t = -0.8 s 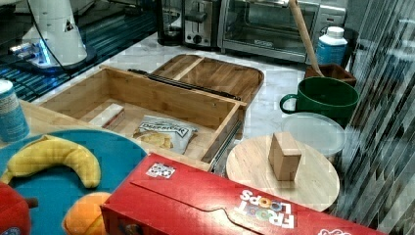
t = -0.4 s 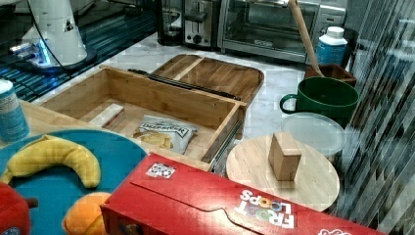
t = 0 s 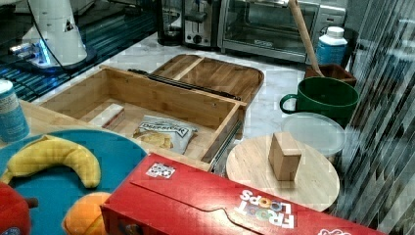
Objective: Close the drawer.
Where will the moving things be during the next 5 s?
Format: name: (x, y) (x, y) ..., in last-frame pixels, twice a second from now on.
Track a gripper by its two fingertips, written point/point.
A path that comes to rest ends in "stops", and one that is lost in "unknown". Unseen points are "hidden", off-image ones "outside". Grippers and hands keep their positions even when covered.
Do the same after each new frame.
wooden drawer with black handle: (148, 117) (148, 117) (148, 117) (148, 117) (148, 117) (148, 117) (143, 121) (133, 132) (122, 143) (112, 153) (108, 156)
black robot gripper: outside outside outside outside outside outside (182, 89)/(184, 89) (171, 102)/(174, 101) (160, 115)/(163, 114) (150, 126)/(154, 125) (146, 131)/(149, 130)

